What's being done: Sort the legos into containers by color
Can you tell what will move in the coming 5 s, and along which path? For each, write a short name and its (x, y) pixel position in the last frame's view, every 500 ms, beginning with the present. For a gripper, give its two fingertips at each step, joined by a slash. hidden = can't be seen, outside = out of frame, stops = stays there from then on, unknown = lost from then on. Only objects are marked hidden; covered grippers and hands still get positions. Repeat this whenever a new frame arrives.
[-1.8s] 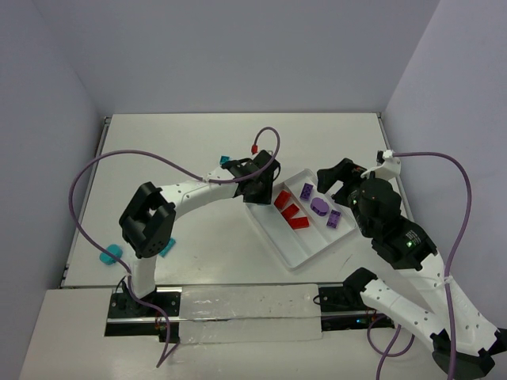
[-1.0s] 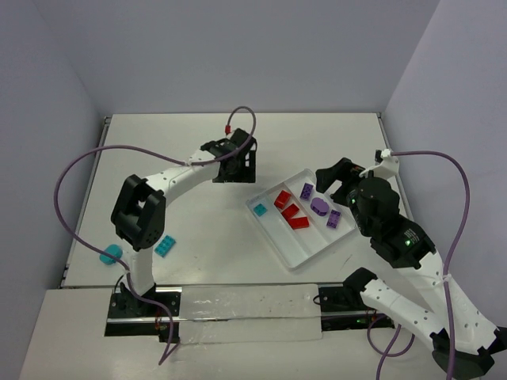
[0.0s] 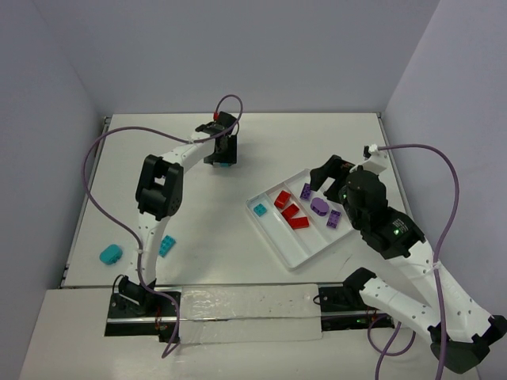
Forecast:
small teal brick: (225, 161) (222, 162) hidden hidden hidden (272, 219) stops
robot's left gripper: (213, 164)/(230, 164) (218, 163)/(226, 163) (213, 160)/(222, 160) (245, 200)/(254, 201) (258, 213)/(267, 216) (258, 207)/(279, 212) (246, 200)/(268, 202) (199, 207)/(224, 203) (164, 232)/(186, 218) (152, 240)/(173, 223) (157, 246)/(177, 229)
robot's right gripper: (313, 170)/(339, 180) (315, 170)/(340, 180) (315, 170)/(340, 180) (315, 171)/(340, 181) (316, 171)/(341, 181) (318, 172)/(343, 181) (312, 175)/(337, 184) (290, 180)/(316, 186) (277, 182)/(303, 186) stops

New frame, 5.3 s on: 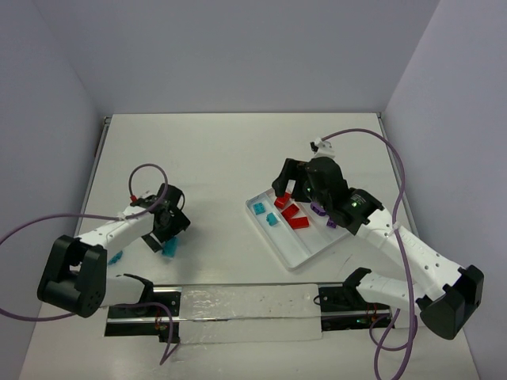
long teal brick: (170, 246) (181, 239) (191, 228) (236, 194) (267, 212) (274, 218) (278, 225) (278, 233) stops
robot's left gripper: (163, 246)/(183, 230) (178, 244)/(193, 233) (186, 237)/(193, 232) (237, 191)/(245, 188) (265, 213)/(273, 212) (272, 220)/(280, 219) (273, 223)/(285, 221) (252, 221)/(277, 217) (156, 226)/(174, 204) (122, 237)/(126, 211) (107, 252)/(106, 225)
robot's right gripper: (274, 183)/(300, 187) (273, 182)/(299, 185) (275, 178)/(301, 181) (289, 174)/(317, 179) (310, 170)/(338, 178) (311, 172)/(339, 180) (312, 172)/(340, 180) (310, 172)/(338, 180) (303, 173)/(331, 180) (302, 171)/(330, 177) (298, 168)/(326, 174)

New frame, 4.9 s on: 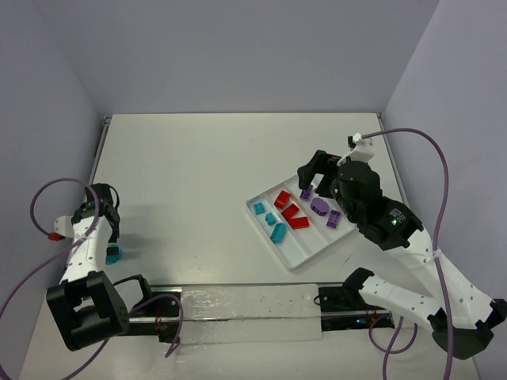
oval teal brick: (111, 254) (111, 254) (111, 254) (111, 254) (114, 248) (127, 235) (159, 207) (215, 195) hidden hidden (291, 249)
robot's left gripper: (110, 250)/(109, 224) (107, 258)/(104, 232) (112, 264)/(110, 238) (114, 266)/(113, 249) (115, 259)/(115, 244) (124, 247)/(126, 232) (154, 215)/(162, 202) (204, 197)/(218, 193) (278, 224)/(294, 228) (282, 239)/(297, 244) (274, 238)/(295, 245)
robot's right gripper: (300, 169)/(328, 174) (296, 168)/(324, 173) (293, 168)/(322, 172) (292, 168)/(321, 173) (292, 168)/(320, 173) (291, 167)/(320, 172) (296, 167)/(325, 172) (304, 164)/(333, 171) (326, 165)/(354, 175) (339, 166)/(367, 178) (337, 167)/(366, 179)

